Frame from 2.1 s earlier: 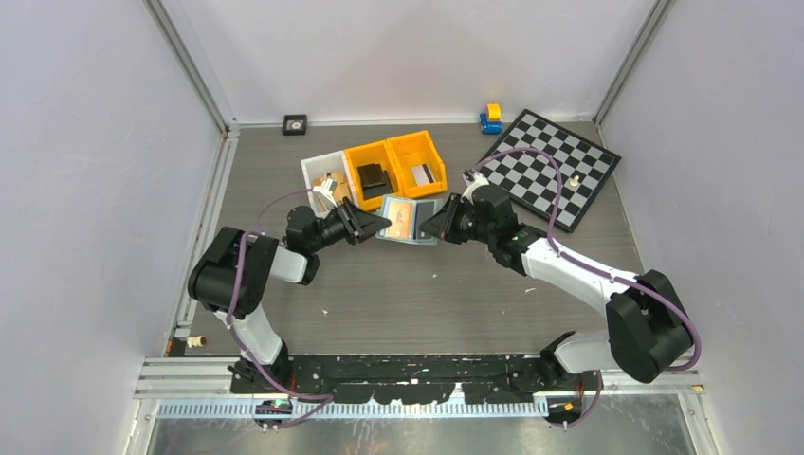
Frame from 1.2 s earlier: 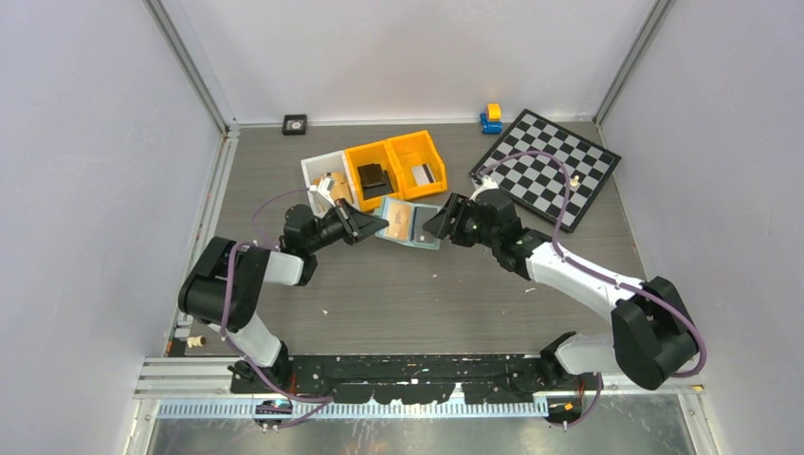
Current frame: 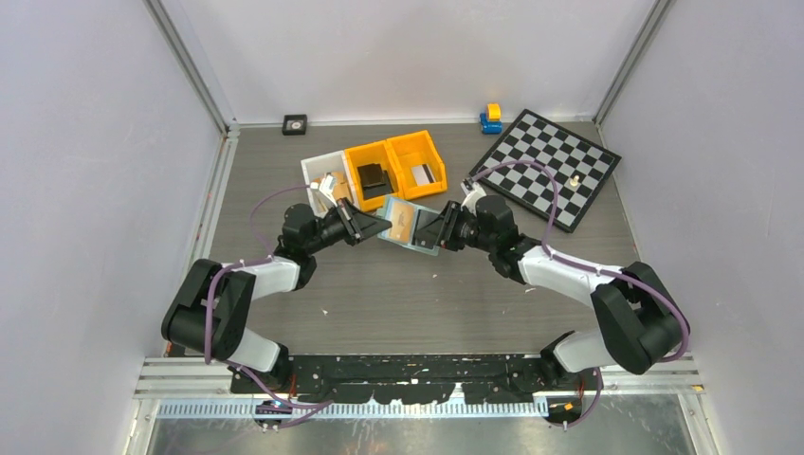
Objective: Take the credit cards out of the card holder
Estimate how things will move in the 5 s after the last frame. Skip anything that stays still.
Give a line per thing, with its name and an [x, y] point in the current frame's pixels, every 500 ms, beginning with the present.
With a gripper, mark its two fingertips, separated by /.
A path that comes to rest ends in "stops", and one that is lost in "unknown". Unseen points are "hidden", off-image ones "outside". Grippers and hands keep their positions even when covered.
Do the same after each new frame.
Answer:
light blue card holder: [410, 225] [414, 225] [418, 225] [419, 225] [408, 224] [398, 223] [377, 235] [366, 249] [368, 253] [370, 255] [375, 249]
orange credit card: [402, 222] [405, 222] [408, 222] [411, 222] [413, 219] [416, 216] [413, 211] [367, 182] [341, 179] [336, 186] [333, 190]
robot's left gripper: [390, 223]/[390, 223] [396, 222]/[396, 222] [397, 224]/[397, 224] [398, 224]/[398, 224] [390, 222]/[391, 221] [379, 222]/[380, 221] [362, 233]/[363, 232] [349, 247]/[350, 246] [350, 252]/[351, 251] stops
robot's right gripper: [416, 234]/[421, 235] [412, 225]/[415, 226] [417, 224]/[418, 225] [417, 224]/[417, 224] [422, 221]/[422, 221] [425, 218]/[425, 218] [423, 215]/[423, 215] [375, 185]/[375, 185] [341, 181]/[341, 181] [334, 173]/[338, 174] [358, 194]/[378, 195]

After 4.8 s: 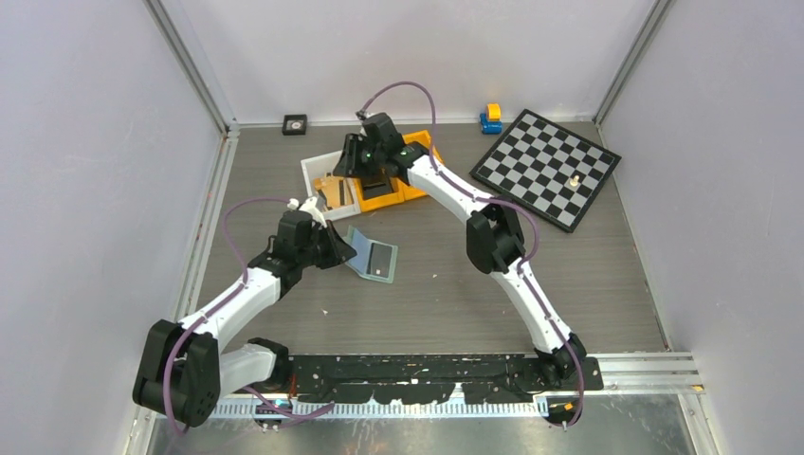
light blue card holder: [371, 255] [379, 243] [387, 231] [399, 226] [405, 219] [409, 213] [407, 215] [406, 216] [407, 218] [409, 220] [414, 223]
robot's left gripper: [353, 252]/[354, 252] [354, 253]/[355, 252] [369, 229]/[370, 228] [380, 226]/[380, 225] [383, 214]/[383, 214] [385, 214]/[386, 214] [380, 218]/[387, 216] [392, 233]/[401, 230] [398, 229]/[399, 229] [396, 228]/[396, 228] [351, 224]/[368, 217]
robot's right gripper: [334, 175]/[345, 176] [389, 201]/[416, 200] [419, 223]/[448, 224] [423, 223]/[450, 226] [419, 219]/[435, 221] [420, 219]/[424, 220] [421, 220]/[422, 220] [419, 222]/[420, 222] [417, 222]/[421, 223] [420, 220]/[421, 220] [432, 226]/[433, 227]

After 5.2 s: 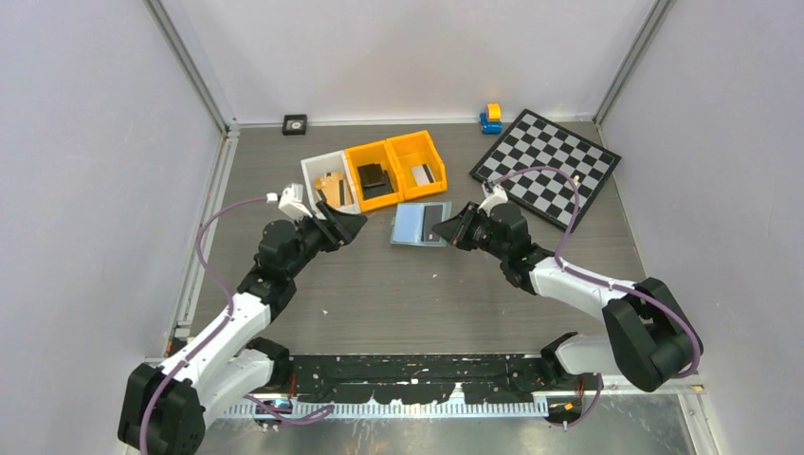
light blue card holder: [421, 224] [413, 221] [406, 219] stops
robot's left gripper: [350, 222]/[365, 217] [387, 232]/[393, 231] [400, 232]/[404, 230] [399, 229]/[404, 228] [400, 229]/[403, 228] [403, 225]/[405, 224] [402, 216]/[402, 216] [400, 223]/[400, 223] [377, 232]/[396, 226] [393, 230]/[409, 228] [398, 231]/[406, 230]
robot's right gripper: [435, 228]/[437, 229] [427, 228]/[429, 228] [420, 223]/[421, 224] [418, 223]/[419, 223] [415, 224]/[416, 224] [417, 221]/[418, 221] [416, 213]/[417, 213] [415, 219]/[416, 219] [423, 220]/[424, 220] [419, 219]/[420, 219] [414, 220]/[415, 220]

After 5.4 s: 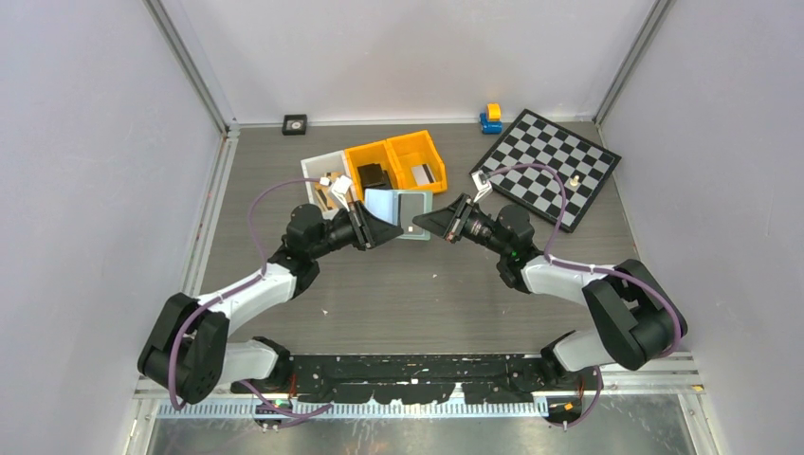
light blue card holder: [398, 215] [400, 214] [402, 214] [409, 214] [415, 210] [415, 205] [412, 205] [410, 205] [407, 205] [405, 209] [405, 212]
robot's left gripper: [398, 229]/[401, 229] [398, 229]/[400, 229] [398, 227]/[400, 227] [388, 231]/[395, 230] [369, 239]/[392, 231] [395, 226]/[405, 225] [400, 230]/[409, 227] [394, 222]/[399, 220] [392, 222]/[397, 219] [377, 218]/[386, 215] [389, 221]/[395, 218]
robot's right gripper: [414, 220]/[415, 220] [415, 219]/[416, 219] [416, 218]/[417, 219] [419, 222]/[420, 222] [433, 213]/[434, 214] [430, 212]/[431, 212] [428, 212]/[429, 212] [426, 214]/[427, 214] [424, 215]/[425, 215] stops

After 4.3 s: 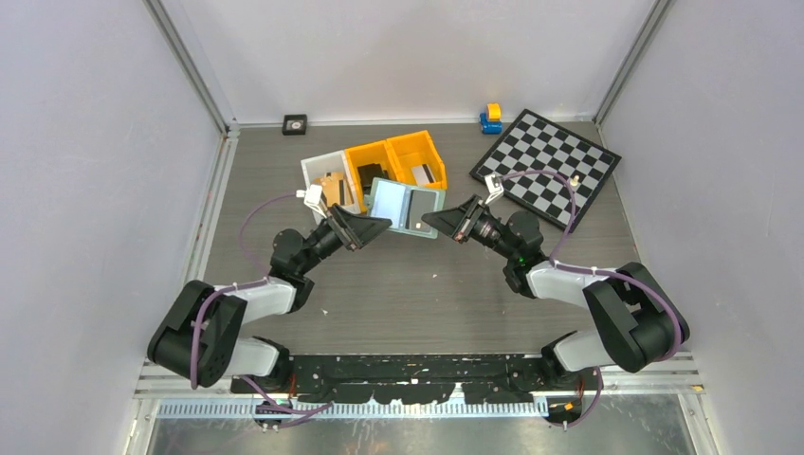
robot's left gripper: [383, 220]/[389, 219] [384, 219]/[390, 217] [391, 220]/[396, 219] [390, 224]/[398, 223] [390, 225]/[399, 225] [395, 225]/[396, 225] [394, 224]/[395, 224] [394, 219]/[396, 219] stops

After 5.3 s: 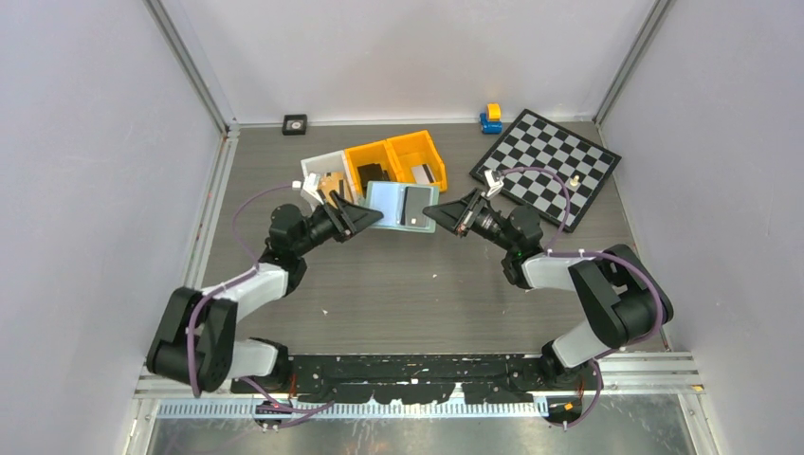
robot's left gripper: [375, 219]/[382, 213] [351, 216]/[362, 212] [390, 226]/[396, 226] [401, 226]/[406, 225] [396, 229]/[403, 227] [401, 222]/[402, 221] [398, 219]/[398, 219] [395, 222]/[396, 220] [408, 228]/[411, 225] [408, 226]/[408, 226] [401, 230]/[401, 230]

